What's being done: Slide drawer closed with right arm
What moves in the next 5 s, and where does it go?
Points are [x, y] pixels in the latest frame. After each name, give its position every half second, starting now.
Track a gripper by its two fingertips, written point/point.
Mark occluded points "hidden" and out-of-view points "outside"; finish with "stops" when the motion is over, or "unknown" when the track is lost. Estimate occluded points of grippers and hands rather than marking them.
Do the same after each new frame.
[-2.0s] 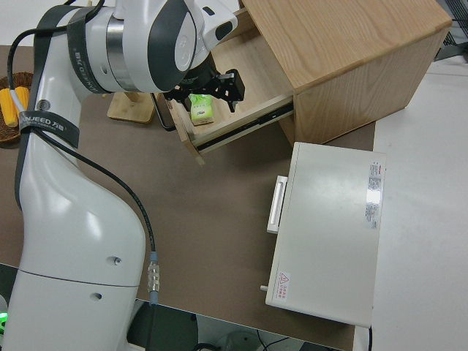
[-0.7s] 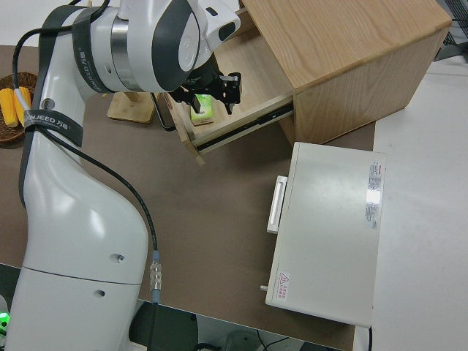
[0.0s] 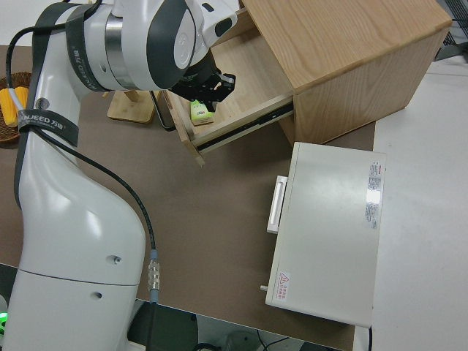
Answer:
wooden drawer with black handle: [218, 82] [218, 82] [218, 82] [218, 82] [218, 82] [218, 82] [218, 82] [218, 82] [222, 80] [236, 74] [250, 67]
small green carton: [201, 108] [201, 108] [201, 108] [201, 108] [201, 108] [201, 108] [201, 108] [201, 108] [205, 106] [219, 99] [233, 93]
black robot gripper: [210, 110]/[214, 111] [175, 109]/[179, 110] [142, 109]/[146, 110] [120, 117]/[124, 115] [111, 122]/[115, 119] [115, 125]/[119, 122] [127, 122]/[130, 119] [138, 120]/[142, 117] [152, 117]/[155, 114] [169, 111]/[173, 108] [186, 105]/[191, 102]

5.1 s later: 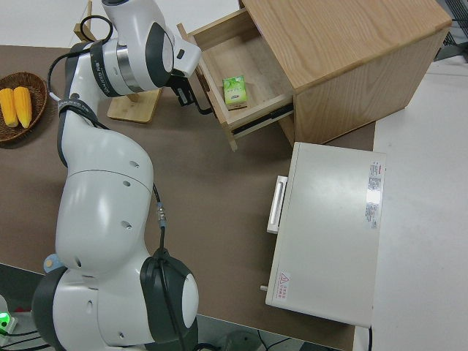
wooden drawer with black handle: [252, 67] [269, 59] [286, 51] [304, 43] [310, 40] stops
small green carton: [235, 92] [252, 84] [269, 77] hidden hidden hidden hidden hidden hidden hidden hidden
black robot gripper: [189, 105]/[193, 102] [209, 100]/[214, 97] [230, 96]/[234, 93] [250, 95]/[254, 92] [254, 94]/[259, 91] [251, 93]/[255, 90] [227, 95]/[231, 93] [186, 100]/[189, 100] [175, 108]/[181, 109] [180, 118]/[188, 118] [176, 120]/[196, 119]

